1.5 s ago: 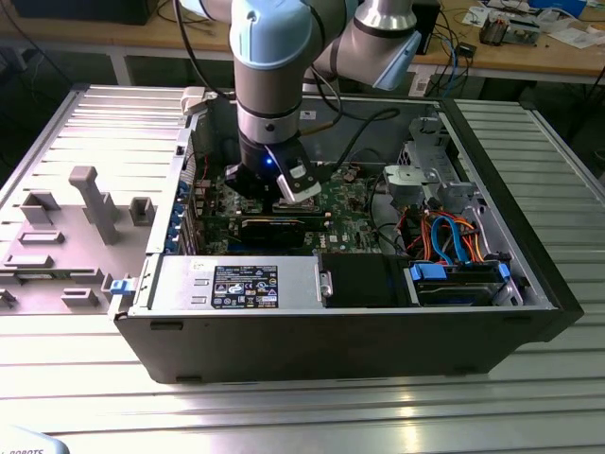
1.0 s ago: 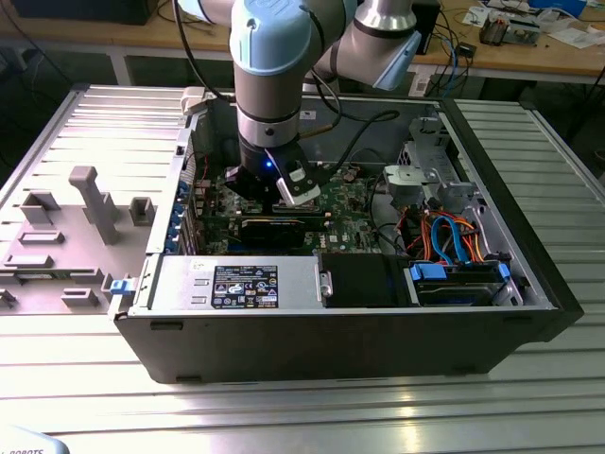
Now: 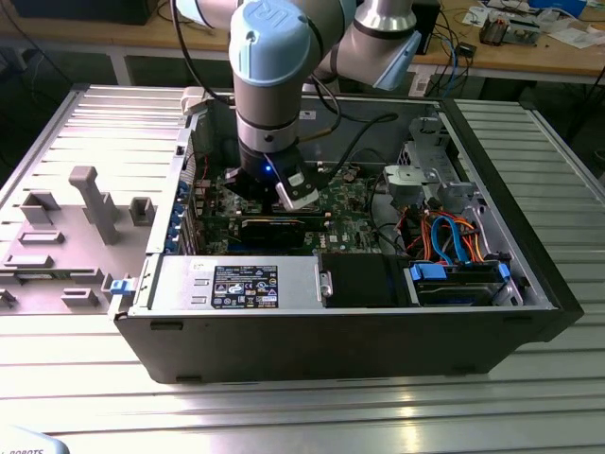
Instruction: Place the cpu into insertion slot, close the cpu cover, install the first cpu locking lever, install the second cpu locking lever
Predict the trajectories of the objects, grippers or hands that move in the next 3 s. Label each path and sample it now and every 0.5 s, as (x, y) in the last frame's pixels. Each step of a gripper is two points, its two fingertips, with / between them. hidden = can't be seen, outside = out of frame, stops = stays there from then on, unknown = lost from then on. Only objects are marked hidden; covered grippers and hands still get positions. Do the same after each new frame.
gripper: (267, 210)/(267, 210) (267, 209)/(266, 209) (265, 208)/(265, 208) (265, 208)/(264, 208) (265, 205)/(264, 205) (265, 195)/(264, 195) (264, 190)/(264, 190)

